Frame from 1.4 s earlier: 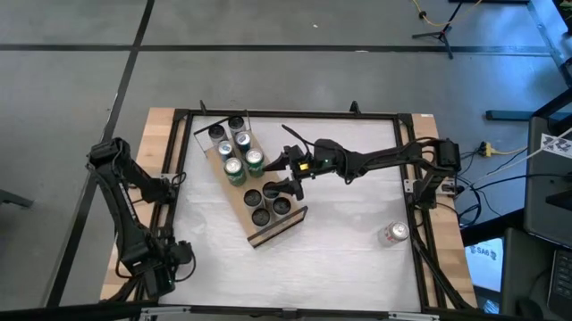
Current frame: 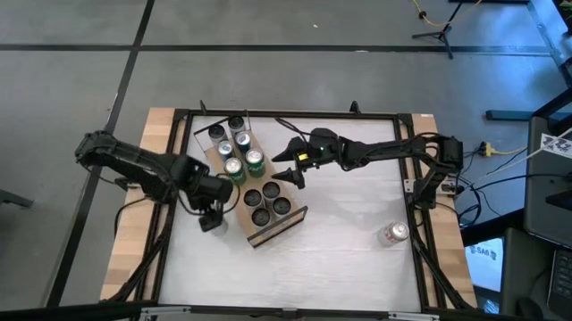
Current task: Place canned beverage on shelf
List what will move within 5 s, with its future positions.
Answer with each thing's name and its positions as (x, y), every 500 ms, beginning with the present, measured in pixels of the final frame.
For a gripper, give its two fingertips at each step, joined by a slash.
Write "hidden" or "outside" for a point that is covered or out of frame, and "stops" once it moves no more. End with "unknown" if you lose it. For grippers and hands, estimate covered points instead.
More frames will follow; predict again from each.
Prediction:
silver beverage can: (217, 225) (223, 211) (228, 197) (231, 189) stops
robot's left gripper: (208, 210)/(214, 224) (216, 193)/(224, 204) (225, 187)/(236, 196) (226, 187)/(237, 195) (225, 186)/(238, 194) (226, 185)/(240, 193) (227, 184)/(242, 194) (226, 183)/(241, 192) (214, 180)/(227, 190) (195, 179)/(208, 192) (205, 193)/(217, 206)
robot's right gripper: (271, 176)/(272, 161) (278, 172)/(280, 156) (282, 172)/(286, 157) stops

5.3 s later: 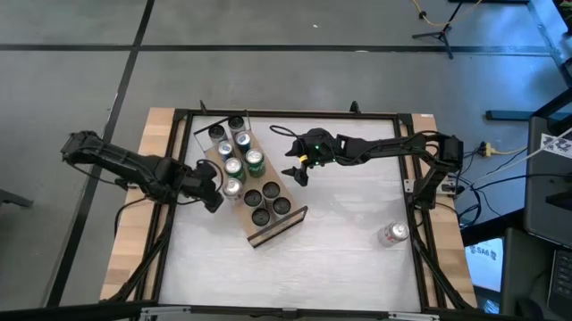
robot's left gripper: (208, 187)/(222, 199) (216, 182)/(229, 194) (220, 180)/(233, 192) (220, 185)/(231, 201) (221, 189)/(229, 208) (225, 189)/(233, 207) stops
robot's right gripper: (282, 172)/(286, 156) (282, 172)/(285, 156) (282, 172)/(285, 156) (292, 167)/(296, 150) (326, 190)/(329, 172) (361, 220)/(366, 203) (387, 225)/(394, 207) (397, 230)/(405, 212) (402, 241)/(409, 222) (402, 243)/(410, 223) (397, 240)/(404, 219)

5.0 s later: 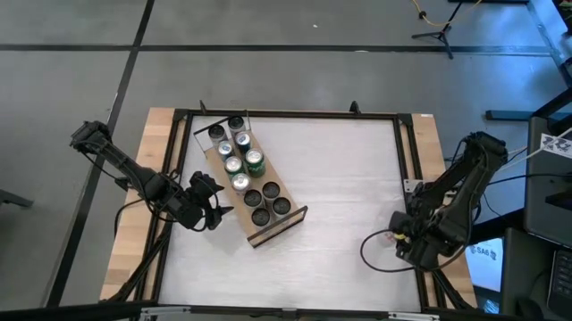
silver can with red lettering: (393, 234) (393, 234) (393, 234) (374, 222) (351, 200) (330, 174) (322, 170) stops
robot's left gripper: (226, 189)/(234, 207) (226, 189)/(234, 207) (226, 189)/(234, 208) (226, 189)/(234, 208) (226, 190)/(234, 208) (226, 189)/(234, 208) (226, 189)/(234, 208) (226, 185)/(233, 205) (224, 160)/(227, 184) (215, 154)/(217, 176) (218, 161)/(220, 181)
robot's right gripper: (397, 240)/(404, 219) (392, 240)/(399, 220) (391, 242)/(397, 223) (380, 236)/(386, 220) (348, 208)/(350, 191) (334, 180)/(333, 165) (324, 175)/(323, 159) (325, 178)/(323, 158) (325, 177)/(322, 158) (320, 175)/(318, 156) (321, 176)/(318, 155)

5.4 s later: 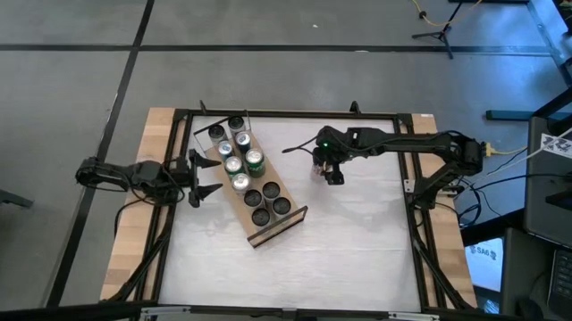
robot's right gripper: (321, 174)/(319, 154) (330, 166)/(330, 144) (339, 167)/(343, 146) (336, 174)/(339, 155) (333, 174)/(337, 157) (325, 176)/(327, 159) (315, 172)/(318, 155) (315, 172)/(318, 155) (315, 172)/(318, 156) (311, 173)/(319, 157) (312, 169)/(323, 156)

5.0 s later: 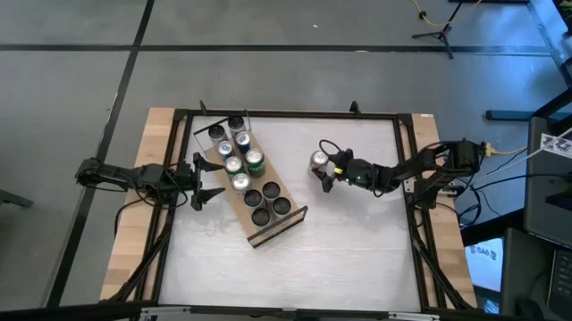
silver can with red lettering: (317, 165) (315, 169) (314, 172) (312, 176) (313, 185) (318, 183) (318, 181) (317, 179) (316, 175) stops
robot's right gripper: (312, 169)/(323, 156) (312, 171)/(323, 157) (311, 175)/(318, 162) (310, 185)/(314, 169) (314, 193)/(312, 178) (320, 189)/(316, 175) (320, 190)/(317, 173) (320, 185)/(319, 168) (319, 181)/(319, 165) stops

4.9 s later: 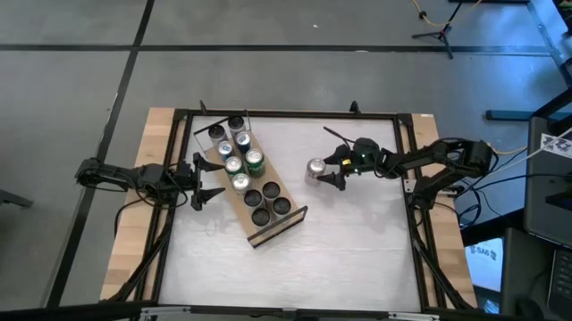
silver can with red lettering: (315, 172) (314, 174) (313, 174) (313, 174) (311, 177) stops
robot's right gripper: (317, 178)/(320, 164) (313, 183)/(319, 166) (308, 181)/(317, 164) (304, 181)/(314, 164) (306, 183)/(313, 168) (306, 196)/(307, 179) (310, 193)/(308, 178) (312, 194)/(309, 175) (312, 195)/(308, 175) (314, 193)/(310, 173) (312, 190)/(311, 170)

